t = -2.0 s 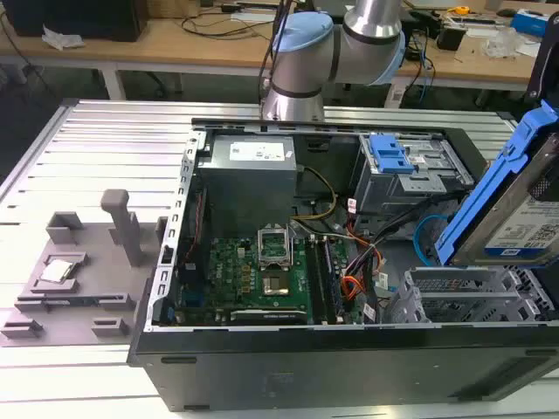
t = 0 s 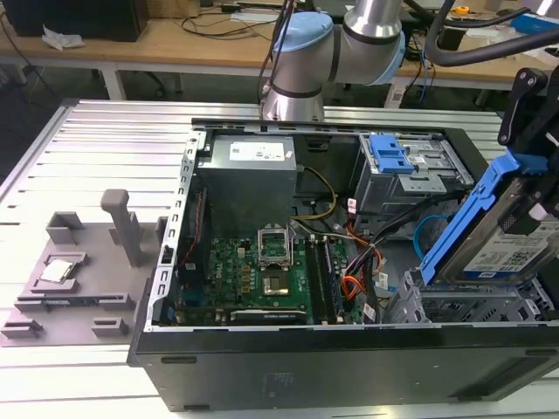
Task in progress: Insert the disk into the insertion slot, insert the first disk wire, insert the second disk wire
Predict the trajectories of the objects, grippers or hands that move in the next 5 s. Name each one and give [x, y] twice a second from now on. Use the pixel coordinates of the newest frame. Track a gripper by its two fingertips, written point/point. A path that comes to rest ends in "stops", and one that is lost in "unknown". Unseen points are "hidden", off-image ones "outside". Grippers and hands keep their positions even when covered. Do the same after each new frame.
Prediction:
hard disk in blue caddy: [511, 223] [506, 227] [501, 231] [496, 236] [492, 240] [488, 245] [484, 249] [475, 262] [458, 288] [451, 298] [451, 298]
gripper: [498, 201]/[513, 225] [495, 203]/[509, 226] [491, 205]/[504, 227] [486, 210]/[499, 232] [480, 218]/[492, 241] [474, 226]/[486, 248] [471, 231]/[482, 253] [469, 233]/[480, 256] [468, 233]/[480, 256] [469, 233]/[480, 256] [474, 244]/[474, 245]

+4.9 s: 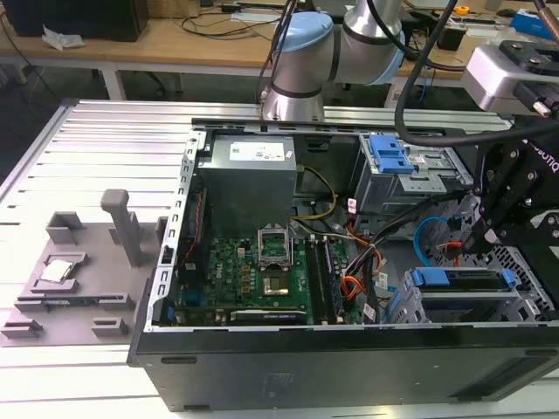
gripper: [472, 241]/[476, 248] [474, 244]/[474, 245] [474, 244]/[474, 245] [473, 245]/[474, 245] [471, 248]/[472, 248] [470, 250]/[470, 250] [468, 254]/[468, 255] [474, 253]/[474, 253] [481, 250]/[481, 250] [486, 249]/[486, 249] [487, 250]/[487, 250]

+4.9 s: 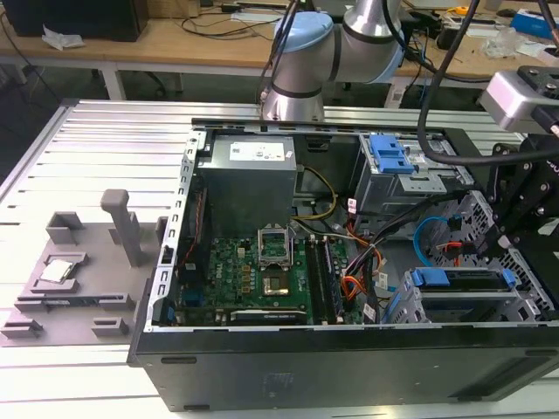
gripper: [487, 249]/[488, 249] [486, 250]/[487, 251] [483, 245]/[489, 256] [477, 235]/[485, 250] [471, 238]/[479, 254] [469, 241]/[477, 256] [469, 242]/[477, 257] [471, 246]/[474, 252] [473, 250]/[476, 257] [479, 260]/[482, 267] [479, 262]/[482, 268]

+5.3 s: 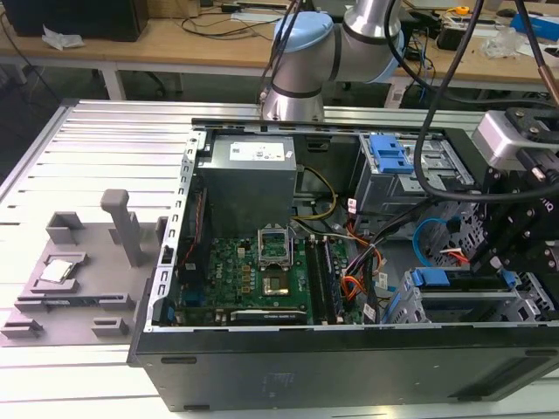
gripper: [478, 261]/[481, 267] [479, 262]/[482, 268] [480, 264]/[483, 270] [480, 266]/[483, 272] [479, 266]/[482, 273] [479, 266]/[482, 274] [480, 261]/[486, 273] [493, 247]/[499, 258] [506, 239]/[507, 240] stops

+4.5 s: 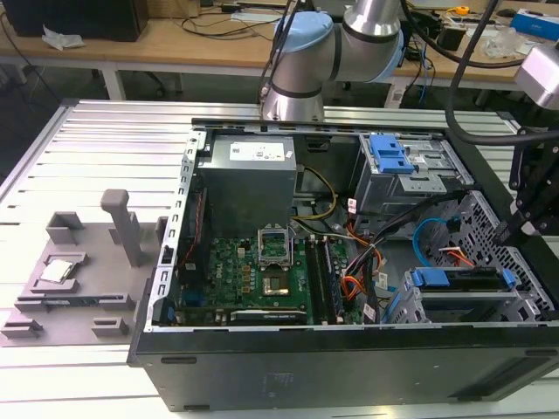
gripper: [509, 236]/[509, 237] [509, 236]/[509, 237] [509, 236]/[509, 237] [509, 236]/[509, 237] [503, 226]/[516, 247] [491, 218]/[503, 238] [475, 210]/[486, 229] [463, 207]/[473, 225] [450, 209]/[460, 227] [445, 210]/[456, 228] [443, 213]/[455, 231]

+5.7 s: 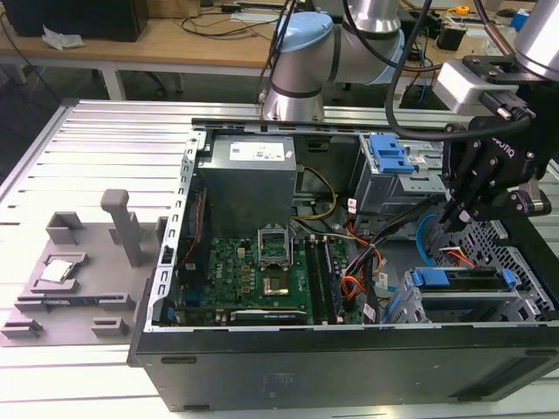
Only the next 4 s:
blue SATA data cable: [428, 236] [429, 238] [431, 242] [434, 248] stops
gripper: [447, 220]/[450, 225] [448, 223]/[451, 227] [455, 237]/[459, 242] [461, 256]/[465, 261] [460, 262]/[463, 267] [462, 260]/[465, 265] [464, 260]/[467, 265] [464, 263]/[467, 268] [463, 265]/[466, 270]

